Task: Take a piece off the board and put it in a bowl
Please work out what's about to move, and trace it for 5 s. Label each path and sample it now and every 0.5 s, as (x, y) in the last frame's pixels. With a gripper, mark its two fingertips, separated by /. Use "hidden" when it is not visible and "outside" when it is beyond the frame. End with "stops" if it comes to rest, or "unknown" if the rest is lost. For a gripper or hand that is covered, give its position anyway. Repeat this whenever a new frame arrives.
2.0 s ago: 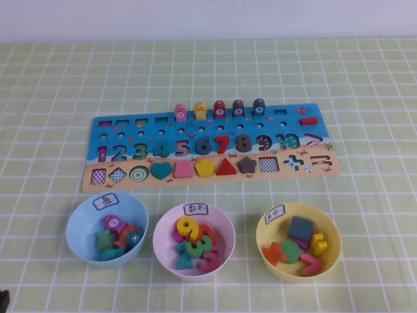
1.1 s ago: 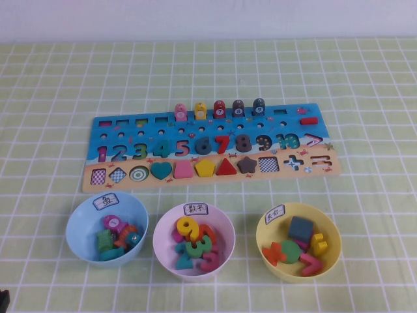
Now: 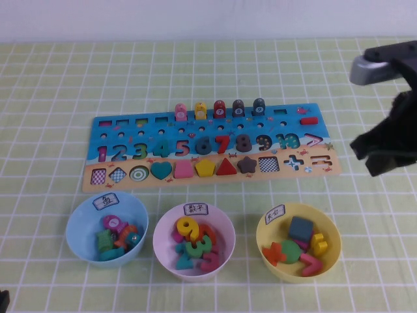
brown star piece: (247, 165) (247, 165) (247, 165) (247, 165) (247, 165) (247, 165) (247, 165) (247, 162) (248, 150) (258, 144) (288, 193)
robot's right gripper: (374, 169)/(374, 169) (288, 133)/(288, 133) (270, 151)/(276, 147) (233, 145)/(248, 135) (246, 164)/(264, 154) (240, 163)/(260, 148) (241, 171)/(260, 156) (244, 171)/(256, 162) (246, 154)/(259, 144) (240, 129)/(255, 120) (307, 222)/(323, 211)

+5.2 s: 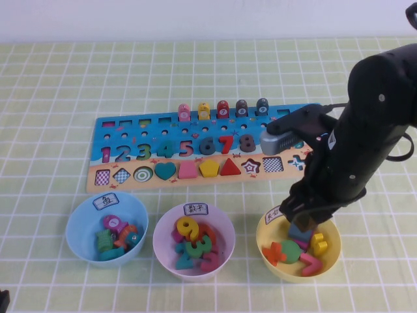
brown star piece: (304, 222) (301, 230) (295, 252) (296, 266) stops
robot's right gripper: (302, 224)/(318, 214) (300, 234)/(316, 223) (285, 240)/(308, 222) (316, 171)/(316, 171) outside outside outside outside outside outside outside

